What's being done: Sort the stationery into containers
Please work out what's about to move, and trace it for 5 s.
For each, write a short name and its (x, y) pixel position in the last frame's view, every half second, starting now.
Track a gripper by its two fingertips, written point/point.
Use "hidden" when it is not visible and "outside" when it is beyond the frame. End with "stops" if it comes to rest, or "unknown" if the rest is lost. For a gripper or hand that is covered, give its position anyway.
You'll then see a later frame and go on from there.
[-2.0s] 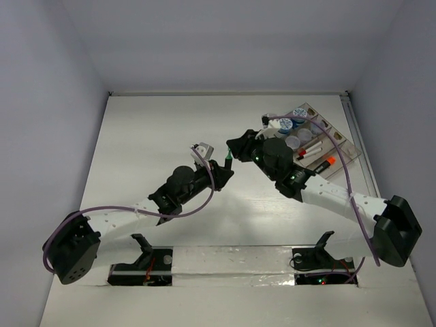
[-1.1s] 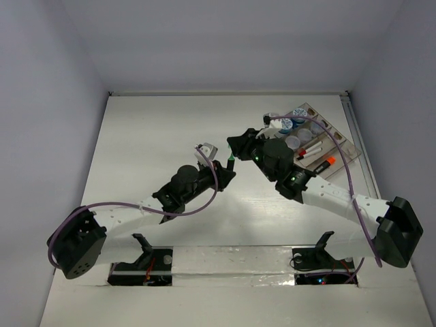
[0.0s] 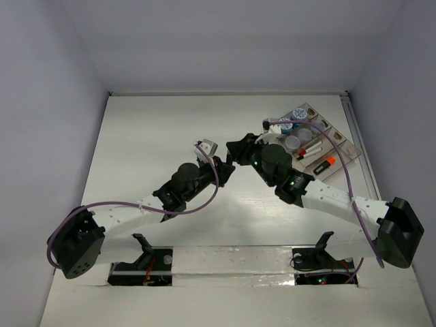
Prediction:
black highlighter with green tip: (229, 161) (230, 162) (230, 164) (229, 165) (228, 165) (229, 165) (227, 166) (221, 148) (218, 143) (230, 176) (231, 182)
green highlighter cap: (229, 150) (230, 152) (231, 155) (230, 155) (229, 155) (230, 155) (228, 156) (221, 140) (215, 135) (228, 167) (230, 171)
robot's left gripper: (231, 164)/(234, 165) (232, 165)/(234, 165) (232, 167)/(234, 168) (232, 167)/(234, 168) (229, 170)/(231, 171) (231, 172)/(233, 174) (227, 173)/(229, 174) (223, 137)/(225, 138) (228, 150)/(229, 151) (236, 186)/(236, 188) (237, 190)/(238, 192)
robot's right gripper: (228, 142)/(234, 142) (227, 145)/(232, 145) (228, 149)/(234, 149) (229, 150)/(235, 150) (227, 154)/(233, 154) (225, 156)/(229, 155) (223, 163)/(227, 162) (221, 196)/(223, 196) (239, 192)/(251, 182) (231, 172)/(242, 152) (221, 176)/(224, 161)

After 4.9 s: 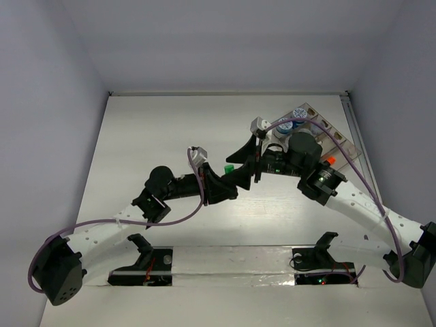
black highlighter with green tip: (231, 182) (232, 183) (232, 185) (230, 183) (231, 185) (228, 186) (224, 182) (216, 222) (241, 196) (286, 171) hidden
green highlighter cap: (230, 171) (230, 173) (230, 175) (230, 173) (232, 174) (230, 174) (234, 173) (226, 218) (249, 194) (289, 170) hidden
robot's left gripper: (237, 190)/(238, 191) (237, 189)/(238, 191) (237, 191)/(238, 193) (236, 189)/(236, 191) (235, 191)/(235, 193) (232, 192)/(233, 193) (224, 177)/(225, 178) (230, 153)/(230, 154) (222, 159)/(223, 160) (207, 163)/(208, 163) (204, 172)/(204, 172)
robot's right gripper: (221, 177)/(225, 160) (221, 170)/(222, 166) (222, 173)/(223, 169) (222, 171)/(223, 168) (224, 174)/(225, 171) (221, 173)/(222, 171) (226, 177)/(227, 175) (224, 227)/(225, 225) (236, 205)/(238, 203) (280, 174)/(283, 174) (329, 167)/(333, 168)

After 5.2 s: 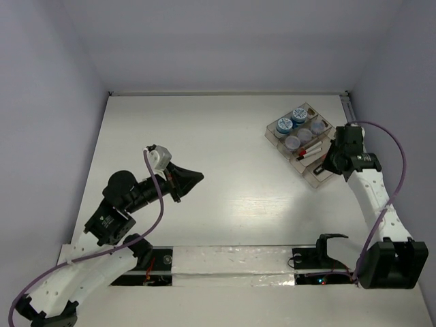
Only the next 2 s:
robot's left gripper: (203, 174)/(204, 175) (202, 173)/(203, 175) (202, 173)/(204, 175) (202, 172)/(204, 174) (197, 167)/(203, 171)
robot's right gripper: (328, 165)/(332, 167) (320, 165)/(323, 166) (322, 165)/(325, 167) (325, 152)/(339, 162) (328, 133)/(336, 137)

